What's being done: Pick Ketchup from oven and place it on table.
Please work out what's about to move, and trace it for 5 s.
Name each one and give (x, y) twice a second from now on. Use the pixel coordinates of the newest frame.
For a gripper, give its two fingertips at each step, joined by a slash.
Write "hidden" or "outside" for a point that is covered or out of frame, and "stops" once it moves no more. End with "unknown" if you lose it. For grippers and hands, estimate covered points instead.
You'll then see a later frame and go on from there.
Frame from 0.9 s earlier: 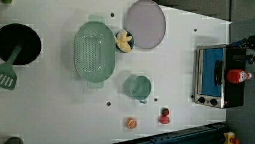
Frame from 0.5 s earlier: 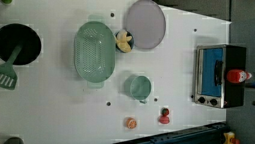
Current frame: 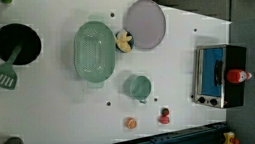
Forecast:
red ketchup bottle: (238, 76) (238, 76) (238, 76) (238, 79) (239, 79) (241, 78) (251, 75) hidden (229, 47) (203, 58) (180, 70)
black robot gripper: outside outside outside (240, 72)/(242, 90) (240, 70)/(242, 88) (242, 70)/(243, 87) (250, 68)/(251, 83) outside (216, 47)/(233, 58) (192, 58)/(207, 69) (171, 70)/(184, 80)

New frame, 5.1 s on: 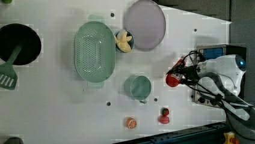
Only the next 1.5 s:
red ketchup bottle: (175, 74) (168, 74) (166, 74) (166, 74)
black robot gripper: (167, 74)/(180, 82) (164, 68)/(175, 79) (193, 58)/(202, 72) (234, 45)/(241, 64)

